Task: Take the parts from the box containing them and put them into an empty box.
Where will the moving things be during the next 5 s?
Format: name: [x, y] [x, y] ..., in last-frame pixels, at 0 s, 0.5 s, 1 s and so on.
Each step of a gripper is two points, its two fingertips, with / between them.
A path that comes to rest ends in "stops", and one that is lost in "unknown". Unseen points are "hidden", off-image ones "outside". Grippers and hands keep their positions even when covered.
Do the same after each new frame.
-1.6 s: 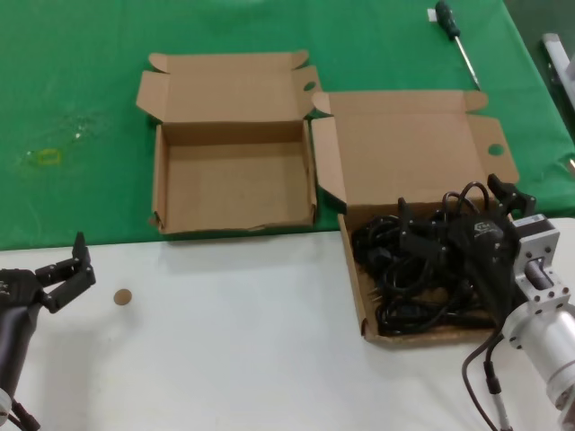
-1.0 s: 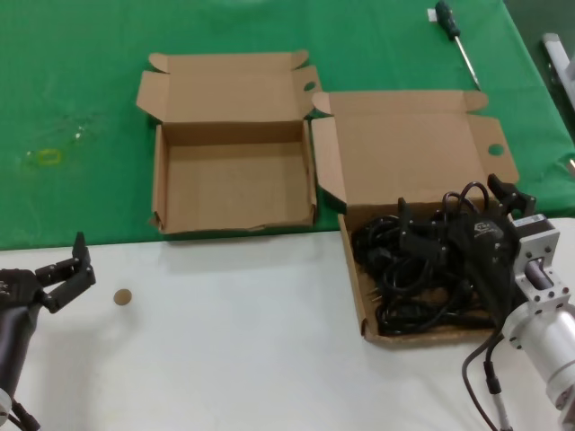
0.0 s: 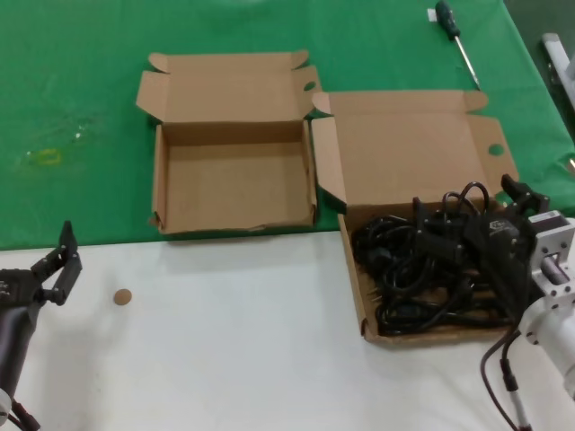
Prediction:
bundled black power cord: [430, 242] [430, 242] [430, 242] [430, 242] [430, 242] [430, 242] [430, 242] [428, 241] [424, 227] [421, 197] [385, 176]
robot's left gripper: outside/[70, 228] [16, 226]/[51, 223] [27, 224]/[42, 223] stops
robot's right gripper: [420, 204]/[504, 182] [423, 209]/[501, 167] [421, 234]/[473, 159] [440, 259]/[454, 165] [466, 275]/[448, 188] [459, 267]/[437, 187] [449, 262]/[431, 200] [442, 259]/[431, 221] [445, 250]/[440, 236] [449, 209]/[446, 196] [391, 185]/[389, 172]

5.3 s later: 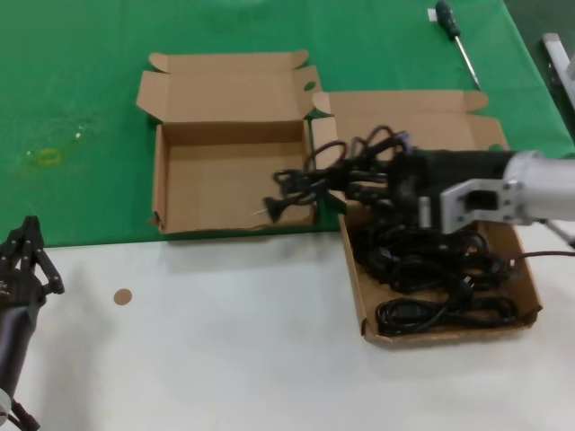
bundled black power cord: [335, 172] [264, 170] [247, 169] [250, 165] [226, 163] stops
robot's left gripper: [31, 223]/[38, 223] [31, 223]/[38, 223] [31, 223]/[38, 223] [31, 223]/[38, 223] [31, 223]/[38, 223] [31, 223]/[38, 223] [31, 223]/[38, 223] [26, 224]/[42, 223] [10, 227]/[57, 224] outside/[71, 229] outside/[80, 233]
robot's right gripper: [339, 185]/[338, 172] [270, 181]/[268, 168] [252, 178]/[250, 166] [257, 174]/[255, 160] [258, 184]/[255, 156] [286, 191]/[284, 130] [305, 199]/[307, 118] [302, 202]/[319, 114] [305, 199]/[346, 117] [323, 196]/[384, 128] [354, 196]/[430, 147]

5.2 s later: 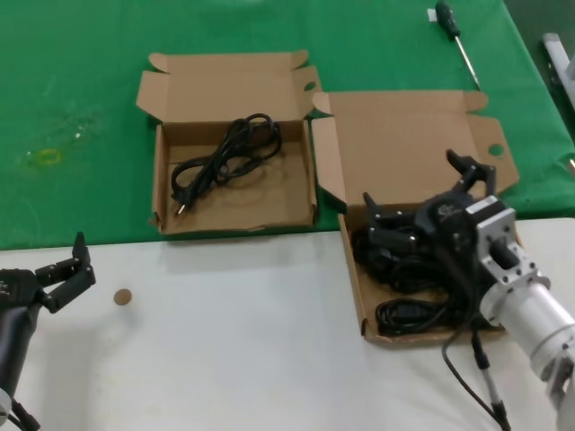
robot's right gripper: [371, 198]/[451, 158] [406, 204]/[492, 181] stops

